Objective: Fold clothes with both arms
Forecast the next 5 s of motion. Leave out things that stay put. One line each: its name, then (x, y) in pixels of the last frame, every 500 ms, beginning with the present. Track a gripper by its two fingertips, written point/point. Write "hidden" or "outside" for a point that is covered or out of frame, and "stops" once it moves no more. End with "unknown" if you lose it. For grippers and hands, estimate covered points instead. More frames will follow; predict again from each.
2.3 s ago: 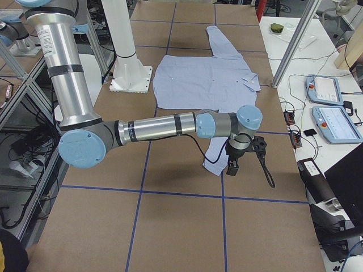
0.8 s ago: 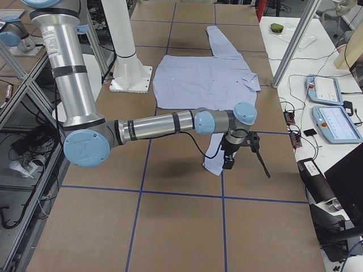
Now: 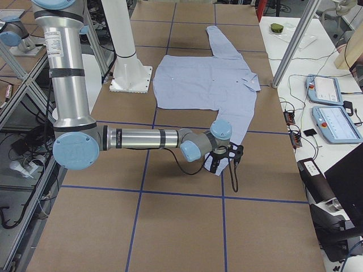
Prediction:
light blue shirt: (212, 91) (212, 91) (212, 91) (212, 91) (212, 90) (212, 90) (211, 88) (209, 85) (208, 82) stops
robot's right gripper: (219, 155)/(214, 171) (218, 157)/(211, 171) (214, 157)/(208, 171) (211, 158)/(204, 172) (209, 161)/(204, 171) (207, 164)/(207, 164) (216, 141)/(216, 141) (225, 95)/(225, 95) (225, 64)/(224, 64) (221, 53)/(221, 53) (221, 51)/(219, 54)

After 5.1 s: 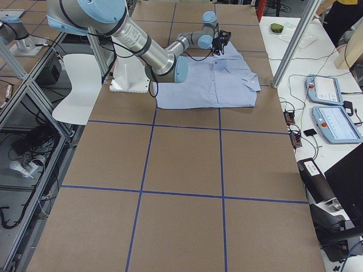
robot's left gripper: outside/(211, 2) (214, 9)/(212, 13) (210, 22)/(211, 25) (209, 25)/(210, 28) (210, 27)/(211, 29) (211, 28)/(211, 28) (219, 28)/(219, 28) (229, 37)/(229, 37) (228, 58)/(228, 58) (226, 71)/(226, 71) (222, 79)/(222, 79)
robot's right gripper: (221, 51)/(219, 55) (224, 48)/(219, 59) (230, 58)/(224, 69) (230, 59)/(225, 70) (230, 60)/(224, 70) (230, 60)/(224, 70) (229, 66)/(223, 77) (231, 85)/(227, 97) (230, 99)/(226, 111) (231, 104)/(227, 117) (231, 108)/(226, 121)

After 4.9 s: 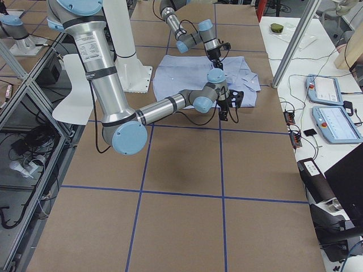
robot's left gripper: (222, 79)/(222, 79) (220, 80)/(221, 81) (214, 70)/(217, 71) (208, 60)/(210, 61) (206, 60)/(208, 62) (205, 61)/(207, 62) (204, 61)/(207, 62) (204, 61)/(207, 63) (205, 61)/(207, 63) (204, 61)/(207, 63) (200, 60)/(202, 62)
robot's right gripper: (231, 107)/(226, 120) (230, 108)/(225, 121) (218, 101)/(212, 113) (188, 100)/(180, 110) (165, 100)/(157, 109) (160, 100)/(152, 108) (161, 101)/(155, 108) (161, 103)/(156, 109) (162, 104)/(157, 109) (159, 106)/(159, 106) (160, 104)/(160, 104)

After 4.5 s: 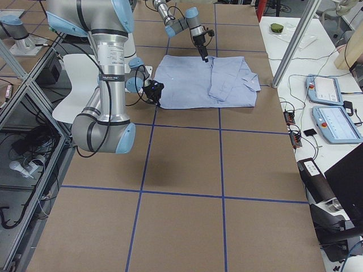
robot's left gripper: (204, 61)/(207, 63) (199, 60)/(202, 62) (185, 54)/(187, 57) (176, 53)/(179, 56) (172, 53)/(175, 57) (169, 54)/(171, 58) (167, 55)/(169, 59) (166, 56)/(168, 59) (167, 56)/(167, 56) (166, 52)/(166, 52) (169, 49)/(169, 49)
robot's right gripper: (159, 106)/(159, 106) (160, 104)/(160, 104) (161, 103)/(160, 103) (160, 103)/(160, 103) (161, 101)/(160, 101) (161, 101)/(160, 101) (161, 101)/(160, 101) (161, 101)/(160, 101) (161, 101)/(160, 101) (161, 98)/(161, 98) (166, 89)/(166, 89)

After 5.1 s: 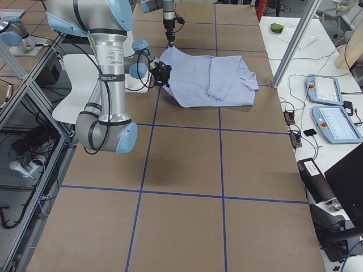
light blue shirt: (206, 79) (212, 80) (218, 80) (222, 80) (224, 80) (226, 81) stops
robot's left gripper: (171, 48)/(171, 48) (188, 39)/(188, 39) (201, 34)/(201, 34) (209, 35)/(209, 35) (221, 39)/(221, 39) (230, 43)/(230, 43) (236, 48)/(236, 48) (239, 50)/(239, 50) stops
robot's right gripper: (168, 87)/(168, 87) (183, 81)/(183, 81) (197, 78)/(197, 78) (207, 74)/(207, 74) (219, 77)/(219, 77) (231, 83)/(231, 83) (238, 90)/(237, 90) (239, 99)/(239, 99) (242, 103)/(242, 103) (248, 101)/(247, 101) (257, 90)/(247, 99)

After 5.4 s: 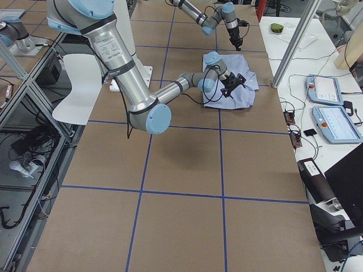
light blue shirt: (228, 82) (228, 82) (228, 82) (227, 83) (225, 83) (224, 84) (210, 87) (196, 90) (187, 92) stops
robot's left gripper: (238, 51)/(239, 52) (237, 51)/(239, 51) (237, 51)/(238, 51) (236, 51)/(238, 51) (235, 51)/(237, 51) (235, 51)/(237, 51) (234, 50)/(235, 50) (222, 49)/(224, 50) (204, 53)/(207, 54) (196, 60)/(199, 61) (194, 62)/(197, 63)
robot's right gripper: (244, 89)/(233, 98) (220, 95)/(209, 104) (213, 99)/(202, 108) (211, 100)/(202, 108) (207, 104)/(206, 105) (199, 100)/(199, 100) (170, 92)/(170, 92) (148, 86)/(146, 87) (161, 79)/(151, 86) (173, 78)/(162, 86) (174, 79)/(162, 87)

